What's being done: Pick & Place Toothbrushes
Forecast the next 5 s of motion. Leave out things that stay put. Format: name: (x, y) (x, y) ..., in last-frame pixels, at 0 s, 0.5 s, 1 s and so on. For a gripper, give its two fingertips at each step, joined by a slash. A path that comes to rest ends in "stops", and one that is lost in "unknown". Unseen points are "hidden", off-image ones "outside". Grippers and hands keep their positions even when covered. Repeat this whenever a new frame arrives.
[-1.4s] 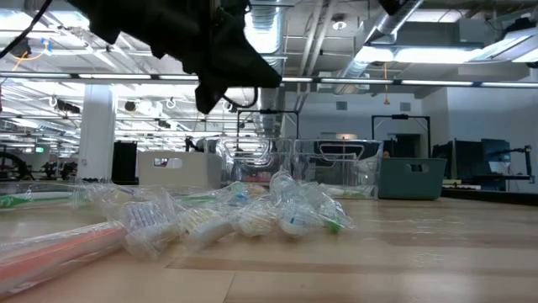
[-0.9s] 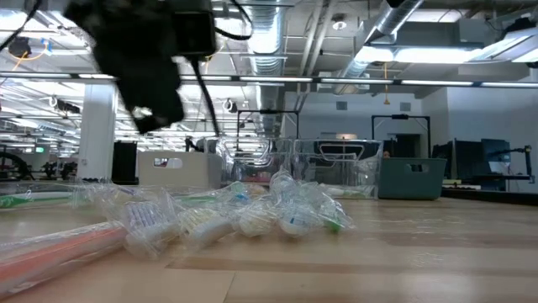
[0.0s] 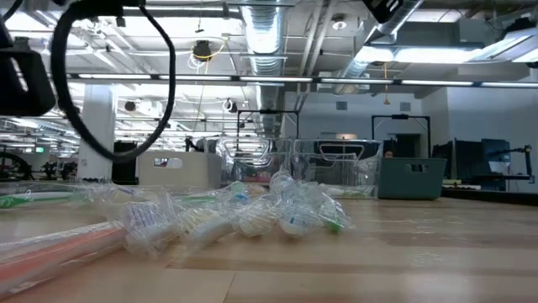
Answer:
robot's left gripper: outside outside (89, 132)/(87, 131) (87, 103)/(44, 97) (175, 78)/(57, 35) (178, 97)/(58, 98) (193, 82)/(69, 130) (108, 179)/outside (168, 133)/(17, 163) (92, 168)/outside (93, 209)/outside
robot's right gripper: outside outside outside outside outside outside outside outside outside outside outside/(341, 1)

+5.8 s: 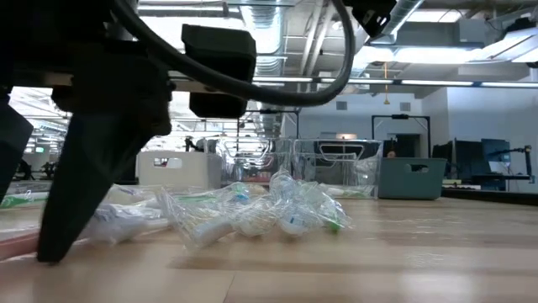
wrapped orange toothbrush: (55, 239) (40, 232) (84, 109) (245, 46) (254, 88) (255, 136) (255, 137) (254, 165) (255, 184) stops
robot's left gripper: (15, 258)/outside (13, 232)/(6, 233) (103, 111)/(101, 111) (242, 48)/(241, 48) (255, 87)/(255, 87) (255, 132)/(255, 132) (258, 134)/(257, 135) (257, 158)/(257, 158) (258, 163)/(253, 166) (263, 132)/(257, 137) (272, 32)/(269, 29)
robot's right gripper: outside/(342, 1) outside/(342, 1) outside/(342, 1) outside/(341, 0) outside/(344, 6) (342, 6)/(339, 15) (334, 30)/(332, 36) stops

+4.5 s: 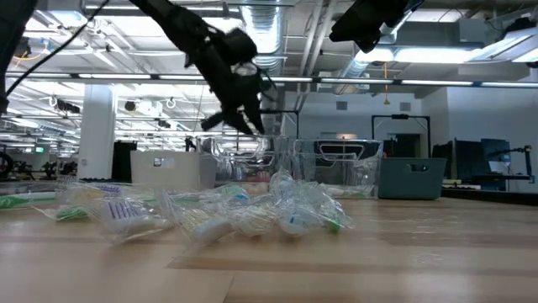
robot's left gripper: (263, 132)/(257, 137) (272, 32)/(269, 29) outside outside outside outside outside outside outside outside outside
robot's right gripper: (333, 33)/(331, 38) (334, 32)/(332, 38) (344, 17)/(340, 23) (341, 11)/(337, 18) (341, 11)/(337, 18) (340, 11)/(337, 17) outside (275, 3)/(275, 12) (295, 111)/(302, 121) (282, 14)/(282, 15) (303, 161)/(303, 161)

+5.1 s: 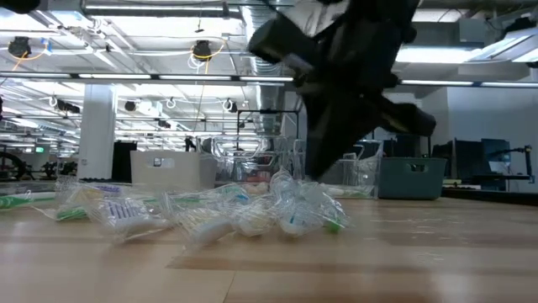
wrapped green and white toothbrush: (324, 212) (324, 212) (324, 212) (338, 212) (356, 213) (367, 213) (367, 215) (385, 214) (398, 200) (393, 133) (353, 102)
wrapped purple-bristled toothbrush: (129, 215) (129, 215) (129, 215) (122, 215) (113, 215) (108, 215) stops
wrapped yellow-bristled toothbrush: (208, 222) (208, 222) (208, 222) (203, 222) (196, 222) stops
wrapped white toothbrush: (255, 217) (255, 217) (255, 217) (249, 217) (241, 217) (237, 216) stops
robot's right gripper: (313, 176)/(313, 176) (329, 174)/(329, 174) (320, 175)/(332, 177) (319, 206)/(338, 207) (322, 205)/(342, 206) (340, 181)/(364, 180) (347, 197)/(374, 195) (363, 216)/(384, 214) (374, 218)/(376, 217) (374, 132)/(375, 132) (339, 89)/(340, 89)

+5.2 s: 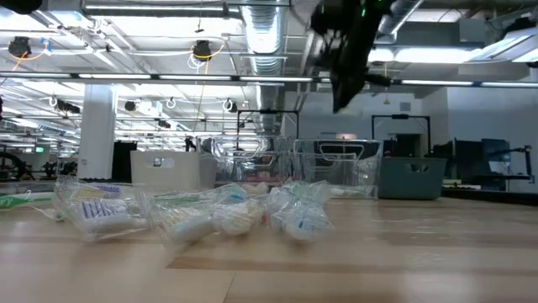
wrapped green and white toothbrush: (339, 113) (333, 160) (336, 177) (338, 190) stops
robot's right gripper: (336, 110)/(336, 111) (330, 159)/(331, 159) (323, 135)/(335, 137) (306, 52)/(319, 65) (297, 9)/(306, 29) (267, 45)/(283, 68) (286, 107)/(306, 121) (264, 98)/(282, 112) (261, 97)/(275, 107) (222, 54)/(234, 69) (296, 119)/(310, 126)

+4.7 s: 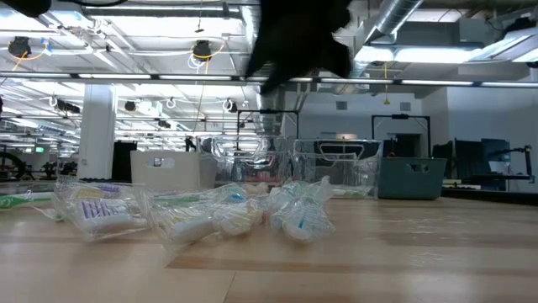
wrapped purple-bristled toothbrush: (108, 215) (108, 215) (108, 215) (108, 215) (100, 215) (89, 215) stops
wrapped blue and white toothbrush: (303, 220) (303, 220) (303, 220) (303, 220) (310, 222) (334, 224) (356, 224) (360, 224) stops
wrapped green and white toothbrush: (309, 199) (309, 199) (309, 199) (313, 200) (321, 199) (332, 198) (339, 199) (342, 199) (345, 199) (311, 210) (311, 212)
robot's right gripper: (245, 78)/(258, 91) (252, 88)/(266, 100) (303, 170)/(319, 174) (296, 184)/(314, 186) (293, 197)/(317, 198) (302, 214)/(324, 212) (307, 214)/(323, 212) (311, 210)/(331, 209) (314, 210)/(334, 208) (301, 194)/(325, 193) (298, 204)/(324, 203)

